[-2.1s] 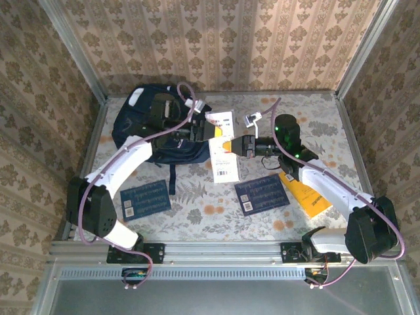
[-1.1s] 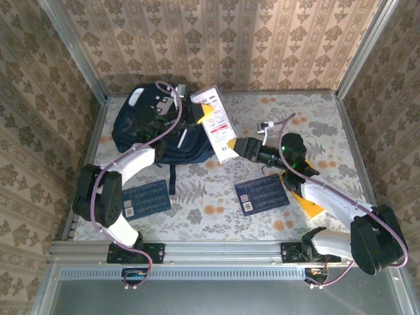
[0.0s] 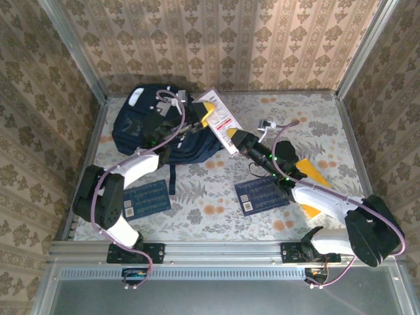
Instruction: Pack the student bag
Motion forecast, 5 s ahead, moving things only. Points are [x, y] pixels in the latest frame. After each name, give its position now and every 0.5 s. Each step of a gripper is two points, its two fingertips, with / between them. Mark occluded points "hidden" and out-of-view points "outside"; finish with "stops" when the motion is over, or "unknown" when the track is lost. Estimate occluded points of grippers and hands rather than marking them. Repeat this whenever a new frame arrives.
navy blue backpack: [167, 125] [167, 125] [167, 125] [167, 125] [168, 125] [181, 132] [196, 139] [208, 145] [211, 145] [213, 141] [206, 136]
clear stationery case with white label: [220, 121] [231, 134] [243, 146] [249, 153] [249, 154] [252, 152] [249, 148] [235, 145] [222, 137] hidden hidden
robot's left gripper: [214, 111]/[213, 107] [188, 106]/[199, 102] [187, 127]/[196, 124] [196, 128]/[202, 127] [193, 129]/[196, 129] [196, 123]/[196, 123] [199, 109]/[199, 109] [204, 108]/[204, 108] [208, 110]/[209, 110] [208, 104]/[209, 104] [199, 102]/[199, 102]
robot's right gripper: [229, 130]/[229, 131] [248, 145]/[249, 146] [253, 157]/[254, 157] [254, 160]/[255, 160] [254, 160]/[255, 160] [257, 159]/[258, 160] [256, 157]/[257, 157] [243, 155]/[244, 156] [220, 142]/[221, 143] [194, 132]/[202, 139] [211, 133]/[225, 136]

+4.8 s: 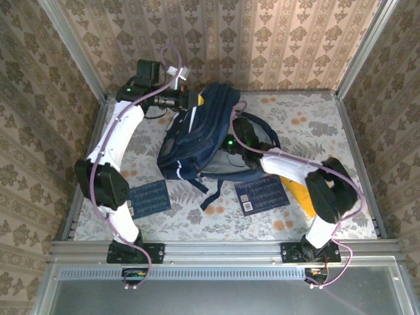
navy blue backpack: [213, 138] [196, 133] [178, 134] stops
yellow book: [308, 188] [308, 188] [308, 188] [308, 188] [287, 180] [266, 179] [259, 180] [258, 180] [257, 178] [256, 175] [254, 171]
dark blue book: [262, 195] [262, 195] [262, 195] [262, 195] [250, 197] [234, 204] [227, 208] stops
robot's left gripper: [202, 102]/[203, 102] [198, 105]/[198, 105] [198, 115]/[207, 113] [221, 119]/[231, 119] [224, 123]/[234, 123] [225, 134]/[235, 132] [233, 159]/[246, 159] [232, 168]/[245, 167] stops
robot's right gripper: [200, 133]/[213, 138] [240, 137]/[254, 141] [273, 160]/[289, 168] [296, 173]/[312, 185] [274, 173]/[288, 181] [239, 177]/[252, 181] [278, 177]/[289, 187] [275, 187]/[284, 197] [271, 183]/[277, 189] [271, 175]/[276, 180] [268, 167]/[274, 175]

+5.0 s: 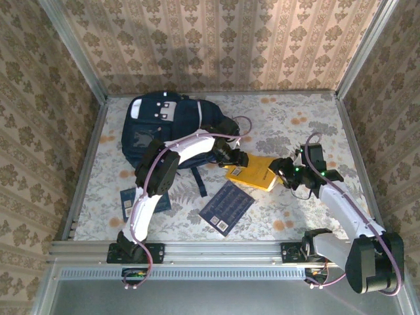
yellow book: [254, 171] [252, 167] [253, 165] [249, 168] [245, 171] [247, 171] [248, 171] [255, 169] [261, 167] [259, 168] [256, 168]
robot's left gripper: [233, 168]/[245, 168] [234, 167]/[245, 167] [235, 167]/[246, 166] [235, 165]/[246, 165] [226, 152]/[239, 155] [212, 150]/[229, 161] [221, 176]/[236, 178] [227, 171]/[241, 169] [244, 159]/[258, 158] stops
robot's right gripper: [268, 168]/[274, 175] [265, 159]/[270, 169] [265, 155]/[270, 165] [266, 157]/[270, 165] [266, 164]/[268, 170] [264, 159]/[269, 168] [264, 155]/[275, 162] [259, 153]/[271, 159] [270, 159]/[281, 167] [267, 165]/[273, 171] [260, 160]/[267, 164]

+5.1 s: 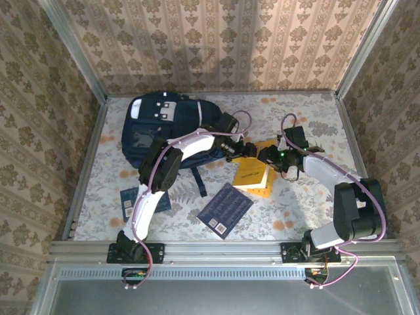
yellow book: [256, 168] [256, 169] [256, 168] [257, 169] [258, 171] [259, 165] [256, 145] [236, 129] [227, 127] stops
robot's left gripper: [243, 161]/[256, 158] [244, 161]/[256, 158] [243, 161]/[255, 157] [244, 161]/[256, 157] [243, 161]/[254, 156] [232, 137]/[244, 132] [209, 121]/[224, 118] [214, 124]/[220, 123] [214, 121]/[216, 121] [219, 133]/[219, 134] [220, 133]/[220, 133]
robot's right gripper: [258, 158]/[265, 163] [253, 153]/[261, 161] [250, 151]/[259, 160] [251, 150]/[260, 159] [255, 155]/[260, 160] [260, 158]/[262, 159] [260, 127]/[261, 128] [244, 124]/[244, 123] [243, 129]/[243, 129] [243, 134]/[243, 134] [245, 126]/[253, 128]

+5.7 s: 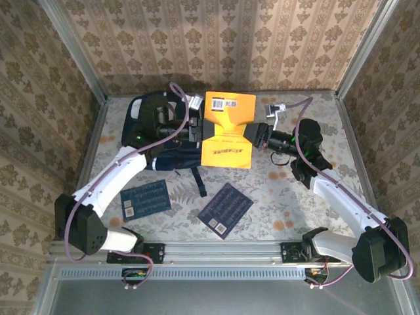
navy blue backpack: [177, 133] [177, 133] [177, 133] [177, 133] [177, 133] [177, 133] [177, 133] [177, 133] [177, 133] [185, 133] [206, 135]
yellow book: [228, 130] [230, 131] [231, 131] [229, 120] [229, 105] [236, 105] [252, 121] [268, 147] [268, 154] [268, 151] [268, 144]
robot's left gripper: [221, 129]/[222, 130] [217, 129]/[219, 127] [223, 128]/[224, 128] [219, 117]/[220, 116] [220, 103]/[220, 102] [224, 106]/[225, 105] [206, 110]/[215, 106] [199, 122]/[210, 119] [204, 122]/[211, 120] [208, 121]/[208, 121] [219, 108]/[220, 108]
robot's right gripper: [236, 128]/[237, 130] [242, 128]/[243, 129] [240, 131]/[240, 131] [239, 131]/[239, 135] [240, 126]/[238, 129] [243, 117]/[243, 118] [265, 125]/[267, 127] [273, 152]/[276, 153] [271, 160]/[273, 161] [272, 158]/[274, 159] [271, 148]/[274, 149]

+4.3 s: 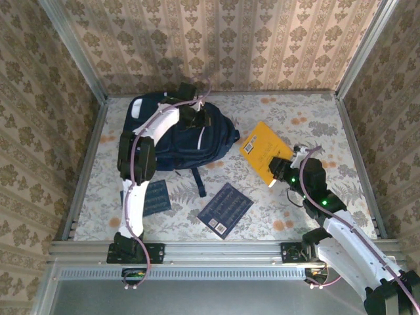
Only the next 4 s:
navy blue backpack: [177, 133] [198, 134] [210, 137] [212, 137] [212, 135] [212, 131] [209, 124] [214, 130] [216, 130]
yellow book: [268, 154] [268, 147] [260, 144] [240, 136] [219, 131] hidden hidden hidden hidden
robot's left gripper: [206, 125]/[209, 124] [217, 112]/[217, 112] [207, 97]/[207, 97] [212, 96]/[212, 96] [212, 93]/[212, 93] [211, 87]/[211, 87] [203, 84]/[204, 84] [210, 93]/[217, 89] [204, 146]/[211, 146]
robot's right gripper: [271, 158]/[274, 159] [272, 153]/[275, 153] [266, 150]/[268, 151] [245, 138]/[247, 140] [223, 139]/[225, 141] [195, 123]/[202, 128] [219, 114]/[234, 119] [254, 131]/[268, 135] [234, 170]/[241, 169]

